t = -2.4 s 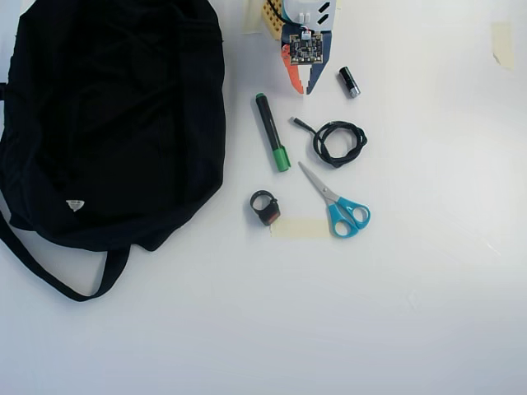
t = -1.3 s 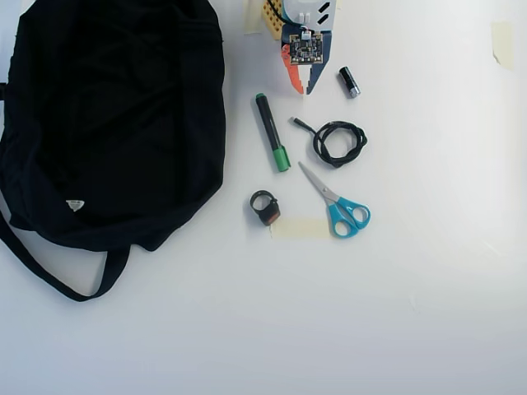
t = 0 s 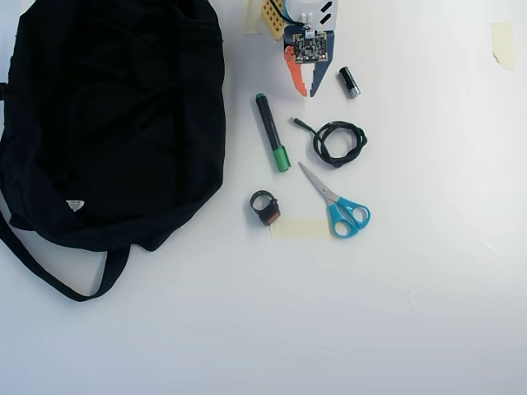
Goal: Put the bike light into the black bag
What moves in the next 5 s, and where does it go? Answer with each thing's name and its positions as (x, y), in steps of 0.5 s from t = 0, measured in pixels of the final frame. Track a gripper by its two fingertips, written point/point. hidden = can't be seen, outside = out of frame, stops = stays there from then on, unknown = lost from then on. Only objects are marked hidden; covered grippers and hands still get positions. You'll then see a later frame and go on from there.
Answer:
gripper: (307, 98)/(307, 98) (312, 115)/(312, 115) (331, 146)/(331, 146) (331, 200)/(331, 200) (309, 221)/(309, 221) (305, 230)/(306, 230) (269, 221)/(269, 221) (249, 191)/(249, 191) (226, 194)/(227, 194) (225, 200)/(225, 200) (241, 215)/(241, 215)

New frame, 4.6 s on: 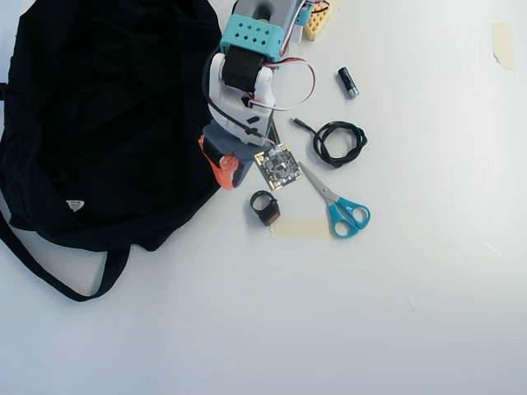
black bike light with strap: (265, 207) (265, 207) (265, 207) (265, 207) (266, 207) (268, 206) (270, 205) (270, 204) (269, 193) (278, 176) (296, 138)
gripper: (226, 202)/(226, 202) (247, 217)/(247, 217) (259, 219)/(259, 219) (262, 220)/(273, 225) (265, 220)/(282, 227) (266, 222)/(281, 229) (265, 223)/(268, 224) (262, 224)/(262, 224) (258, 209)/(258, 209) (264, 185)/(264, 185) (275, 149)/(275, 149)

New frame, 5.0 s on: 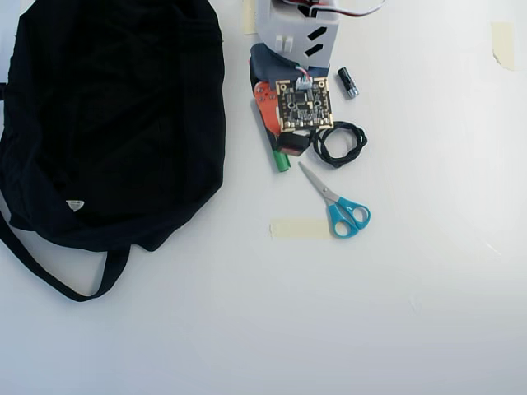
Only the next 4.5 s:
black bike light with strap: (296, 138) (296, 92) (211, 38) (132, 39) (125, 86) stops
gripper: (275, 149)/(275, 149) (277, 104)/(278, 104) (198, 45)/(198, 45) (112, 44)/(112, 44) (125, 42)/(118, 63) (273, 56)/(273, 56) (311, 72)/(311, 72) (296, 93)/(296, 93) stops

